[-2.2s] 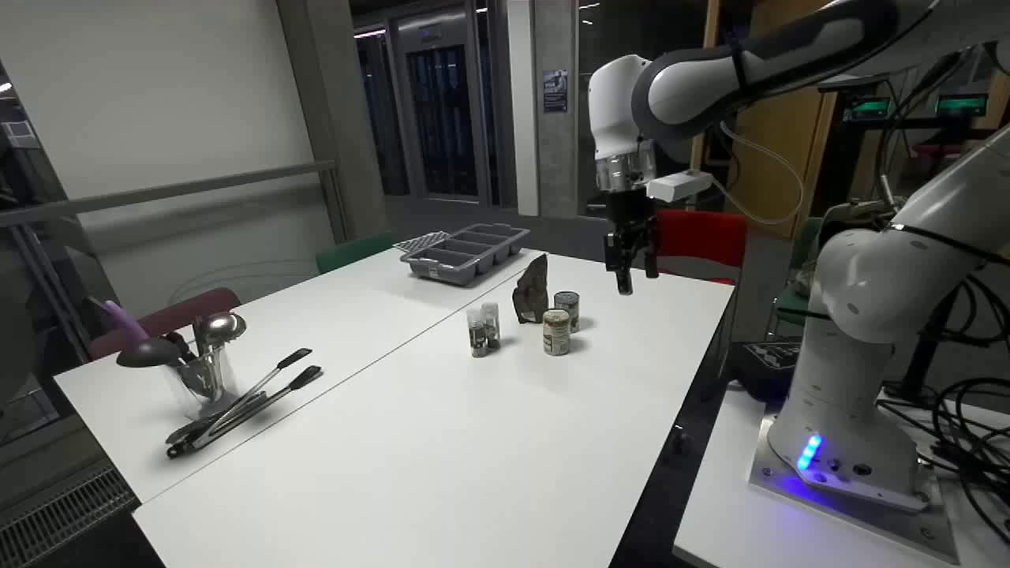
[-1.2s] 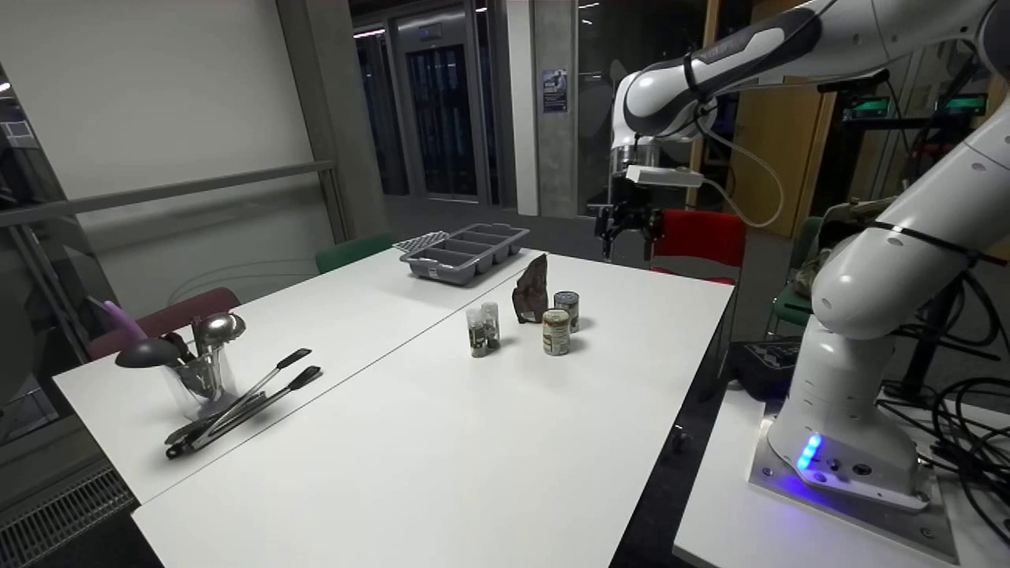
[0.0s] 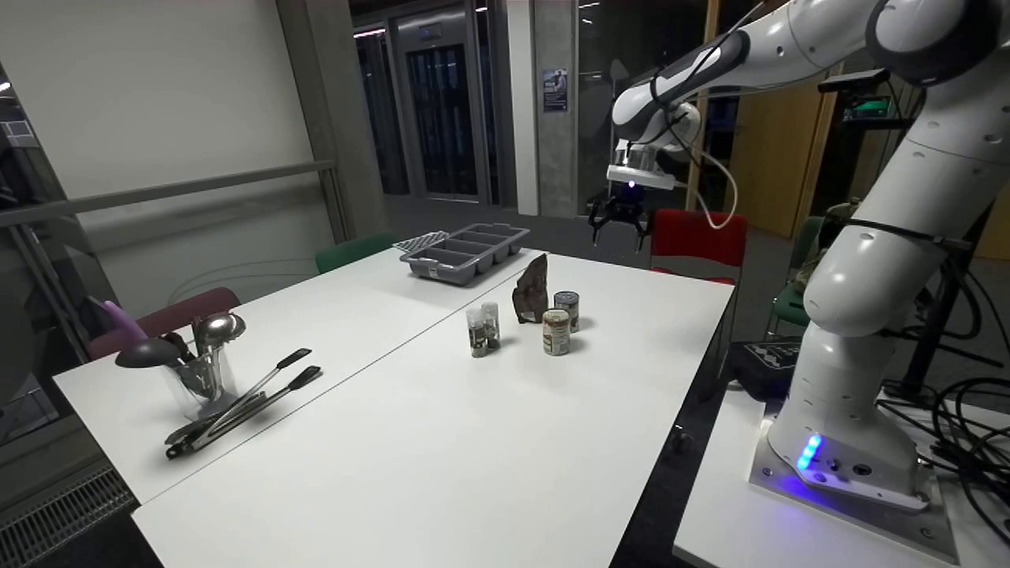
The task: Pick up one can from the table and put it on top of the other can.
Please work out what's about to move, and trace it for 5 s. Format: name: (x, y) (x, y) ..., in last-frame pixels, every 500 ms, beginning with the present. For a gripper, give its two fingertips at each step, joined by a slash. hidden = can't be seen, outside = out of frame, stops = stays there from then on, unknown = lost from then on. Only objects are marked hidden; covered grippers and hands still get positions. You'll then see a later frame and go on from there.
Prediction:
gripper: (633, 252)/(596, 246) (619, 259)/(585, 252) (616, 256)/(584, 248) (596, 258)/(569, 251) (584, 275)/(560, 269) (579, 283)/(556, 278) stops

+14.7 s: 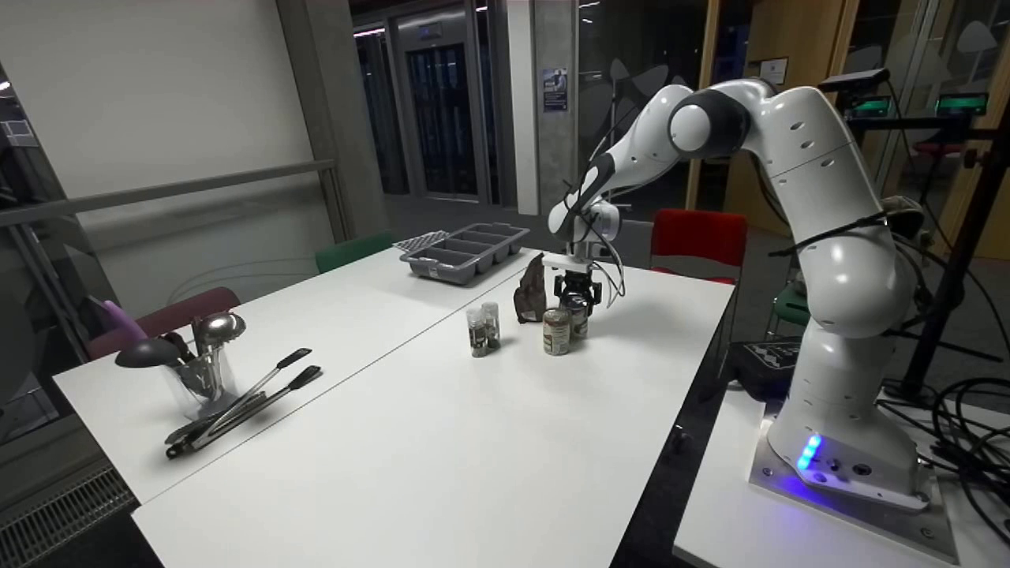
grey tin can: (574, 319) (580, 312) (585, 301) (585, 296) (587, 284) (590, 276) (588, 272) (575, 275) (564, 278) (558, 284) (554, 289)
gripper: (587, 316)/(564, 311) (591, 312)/(569, 306) (598, 302)/(574, 296) (601, 297)/(576, 292) (601, 283)/(574, 279) (606, 274)/(577, 272) (607, 268)/(578, 271) (591, 272)/(563, 276) (579, 274)/(552, 279) (571, 281)/(545, 286) (567, 284)/(541, 290)

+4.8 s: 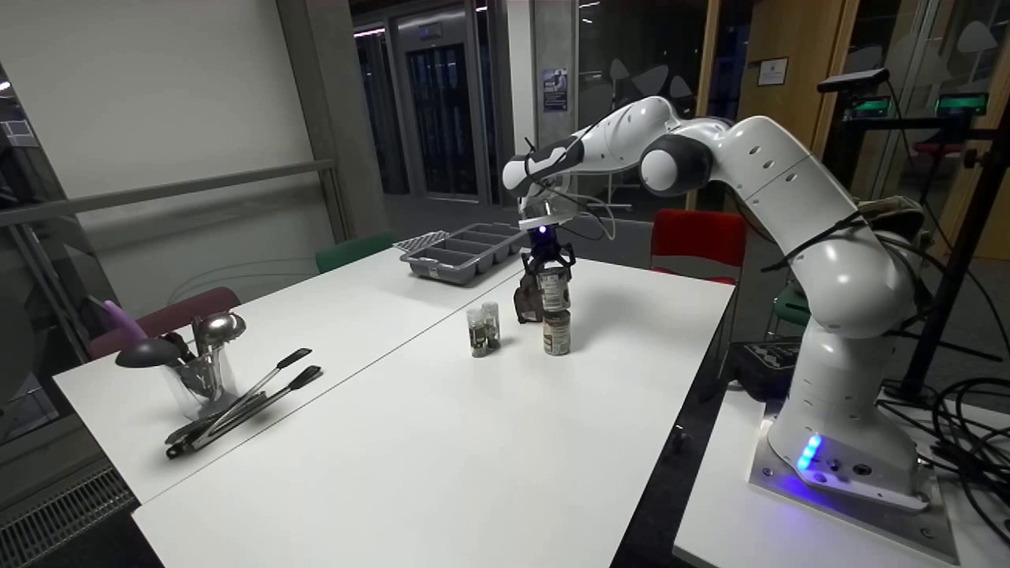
grey tin can: (554, 289) (553, 290) (552, 291) (551, 292) (551, 292) (555, 293) (559, 296) (564, 299) (569, 301) (573, 303) (578, 303)
beige tin can: (555, 331) (555, 331) (556, 332) (559, 333) (559, 333) (560, 333) (564, 334) (568, 336) (572, 338) stops
gripper: (568, 282)/(542, 289) (567, 285)/(541, 291) (566, 285)/(540, 291) (565, 286)/(539, 293) (566, 287)/(540, 293) (569, 288)/(542, 293) (574, 290)/(546, 294) (580, 293)/(552, 297) (585, 295)/(557, 298) (588, 297)/(560, 300) (594, 298)/(565, 301)

